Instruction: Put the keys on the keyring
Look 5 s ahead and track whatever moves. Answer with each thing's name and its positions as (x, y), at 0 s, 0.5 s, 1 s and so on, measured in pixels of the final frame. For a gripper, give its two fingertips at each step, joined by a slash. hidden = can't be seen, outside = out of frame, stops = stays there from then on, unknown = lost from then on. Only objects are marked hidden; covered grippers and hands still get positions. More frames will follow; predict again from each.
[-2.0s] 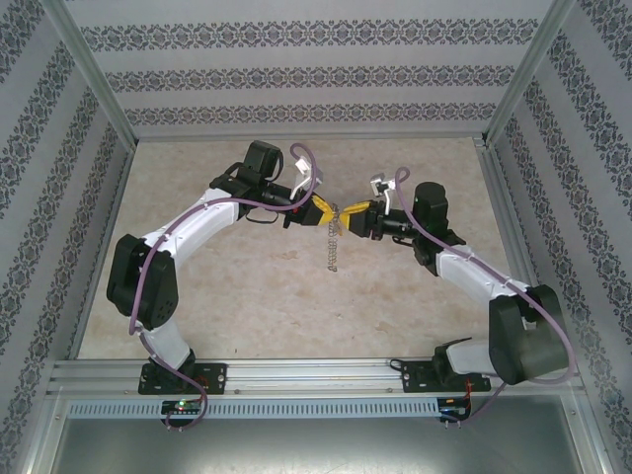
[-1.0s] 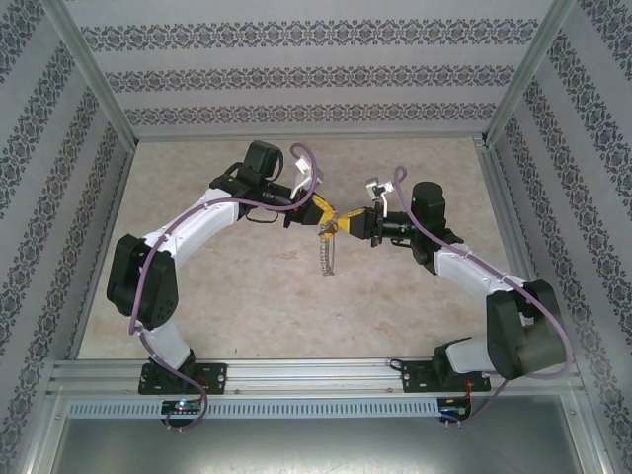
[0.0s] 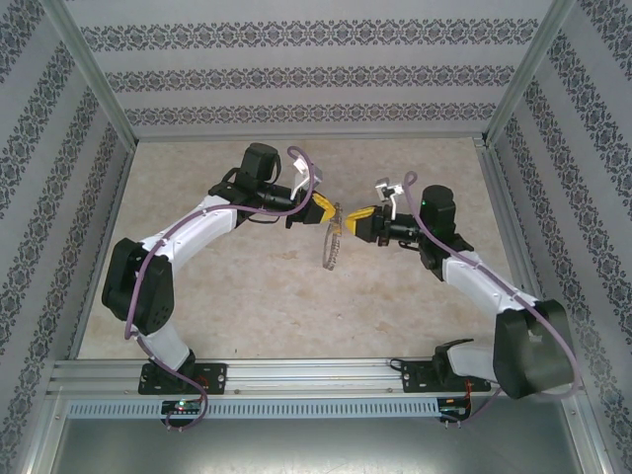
yellow-headed key: (336, 228) (337, 226) (335, 224) (337, 221) (339, 221) (339, 225) (342, 230) (340, 229) (341, 228) stops
robot's left gripper: (334, 213)/(334, 213) (335, 210)/(335, 210) (335, 210)/(336, 211) (332, 204)/(333, 208) (321, 196)/(322, 202) (323, 206)/(323, 212) (333, 212)/(332, 217) (337, 215)/(336, 219) stops
robot's right gripper: (345, 222)/(348, 219) (338, 221)/(341, 217) (335, 215)/(337, 212) (336, 211)/(336, 210) (334, 204)/(334, 204) (340, 216)/(340, 216) (340, 217)/(340, 217) (339, 215)/(339, 215) (343, 212)/(349, 204) (357, 219)/(365, 215) (346, 216)/(351, 211)

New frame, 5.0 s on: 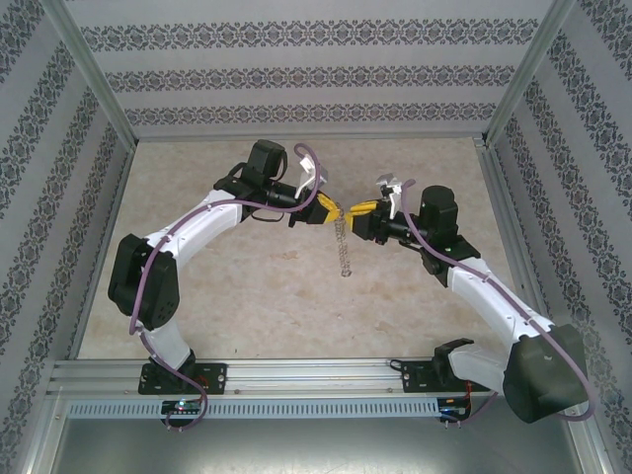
metal plate with keyrings: (342, 240) (332, 243) (326, 235) (329, 237) (332, 240) (335, 242) (335, 236) (331, 237) (323, 234) (329, 241) (328, 237)
yellow-headed key: (344, 224) (338, 226) (336, 227) (337, 226) (338, 225) (340, 224) (341, 222) (337, 221) (329, 219) (336, 227) (335, 228)
robot's left gripper: (338, 215)/(338, 215) (338, 214)/(338, 214) (337, 216)/(337, 216) (335, 214)/(335, 214) (338, 213)/(338, 213) (338, 214)/(338, 214) (338, 213)/(338, 213) (336, 205)/(336, 210) (319, 185)/(320, 192) (316, 199)/(316, 205) (324, 210)/(324, 215)
robot's right gripper: (346, 216)/(351, 211) (345, 218)/(345, 217) (338, 222)/(338, 222) (332, 229)/(336, 223) (346, 215)/(350, 209) (342, 210)/(346, 205) (340, 210)/(341, 209) (339, 202)/(339, 202) (328, 199)/(328, 199) (333, 213)/(333, 212) (332, 210)/(332, 210)

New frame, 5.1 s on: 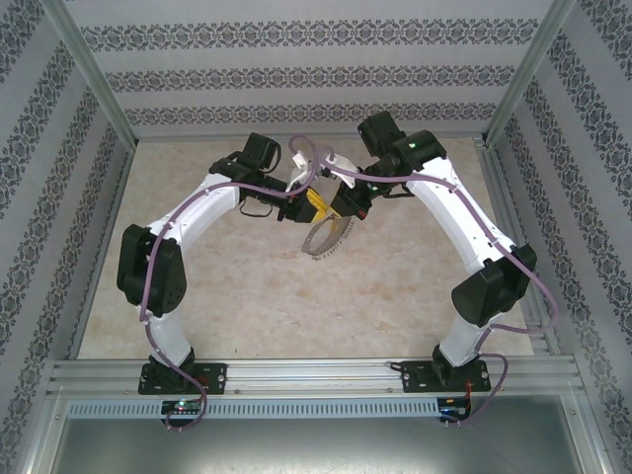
robot's left gripper: (325, 210)/(325, 215) (326, 209)/(326, 215) (324, 201)/(324, 208) (325, 203)/(324, 211) (325, 207)/(323, 214) (320, 200)/(320, 208) (322, 203)/(321, 211) (327, 207)/(326, 211) (327, 208)/(327, 208) (330, 207)/(330, 207) (332, 201)/(332, 201)
robot's right gripper: (331, 210)/(331, 210) (331, 211)/(331, 210) (330, 212)/(330, 211) (329, 211)/(329, 210) (329, 213)/(329, 213) (328, 211)/(329, 211) (327, 209)/(328, 209) (328, 207)/(328, 207) (330, 204)/(335, 195) (347, 214)/(357, 208) (340, 211)/(346, 204)

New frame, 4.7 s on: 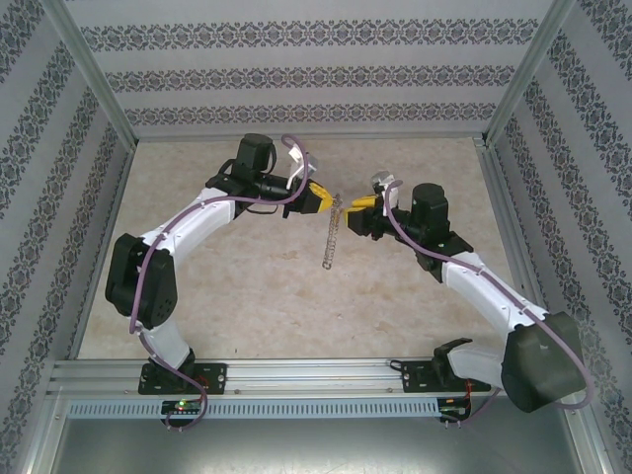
metal plate with keyrings: (333, 231) (333, 223) (332, 224) (327, 221) (327, 222) (333, 225) (327, 223) (339, 217) (338, 220) (333, 227) (333, 228)
robot's left gripper: (331, 202)/(331, 203) (332, 201)/(332, 201) (332, 199)/(332, 199) (332, 199)/(332, 199) (333, 198)/(333, 198) (333, 198)/(333, 198) (334, 198)/(334, 198) (334, 194)/(334, 200) (326, 190)/(327, 198) (326, 195)/(326, 202) (331, 199)/(331, 206)
robot's right gripper: (344, 212)/(352, 205) (341, 211)/(347, 204) (338, 210)/(342, 204) (333, 209)/(334, 209) (336, 211)/(341, 205) (345, 200)/(350, 195) (336, 201)/(338, 198) (338, 194)/(338, 194) (336, 189)/(337, 189) (337, 206)/(337, 206) (335, 206)/(335, 206)

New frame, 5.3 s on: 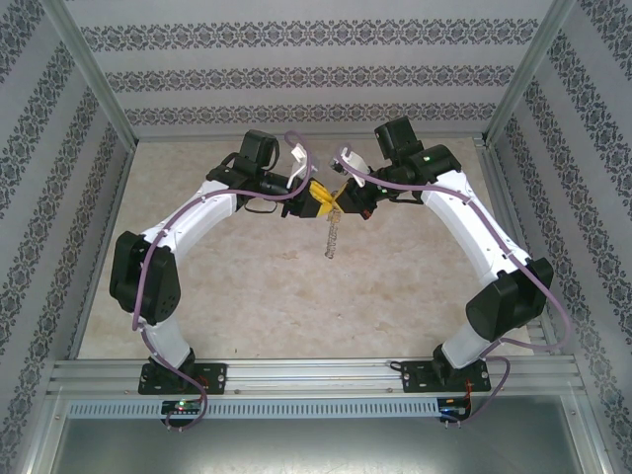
metal plate with keyrings: (333, 228) (333, 234) (336, 236) (338, 234) (342, 231) (354, 227) (352, 226) (351, 225) (348, 224) (341, 227) (331, 234)
yellow-headed key: (336, 217) (339, 221) (342, 222) (344, 219) (347, 217) (352, 218) (349, 217) (345, 216) (342, 215) (339, 215) (343, 223)
robot's right gripper: (334, 204)/(334, 204) (333, 205)/(334, 204) (335, 196)/(343, 184) (353, 208)/(360, 203) (338, 214)/(340, 212) (353, 212)/(356, 210) (355, 209)/(360, 204) (345, 209)/(349, 204) (344, 203)/(346, 201) (341, 203)/(344, 199) (343, 199)/(346, 195)

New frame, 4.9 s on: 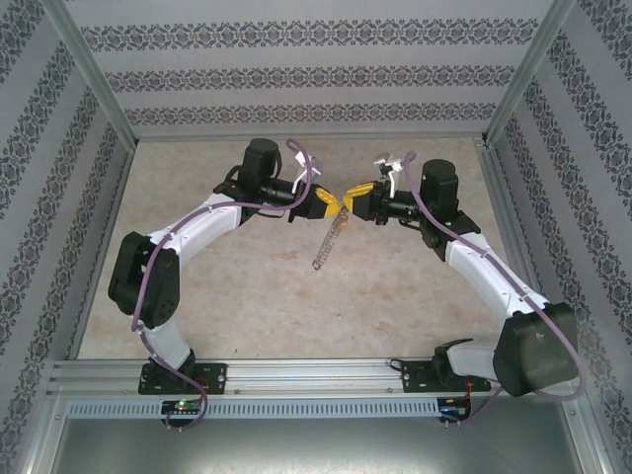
metal plate with keyrings: (331, 236) (331, 228) (332, 228) (333, 228) (337, 234) (340, 221) (339, 226) (338, 221) (335, 222) (333, 219) (322, 192)
robot's left gripper: (339, 208)/(339, 208) (339, 209)/(339, 209) (339, 208)/(339, 208) (338, 201)/(338, 206) (319, 200)/(323, 209) (324, 229)/(331, 241) (334, 223)/(342, 236) (329, 218)/(341, 232) (331, 223)/(332, 224) (331, 218)/(331, 218) (313, 197)/(313, 197)
robot's right gripper: (343, 200)/(346, 195) (342, 204)/(344, 200) (341, 209)/(342, 206) (342, 205)/(342, 205) (345, 204)/(345, 204) (344, 204)/(345, 204) (342, 203)/(342, 203) (341, 199)/(341, 199) (340, 198)/(341, 198) (340, 196)/(344, 195) (363, 202)/(373, 202)

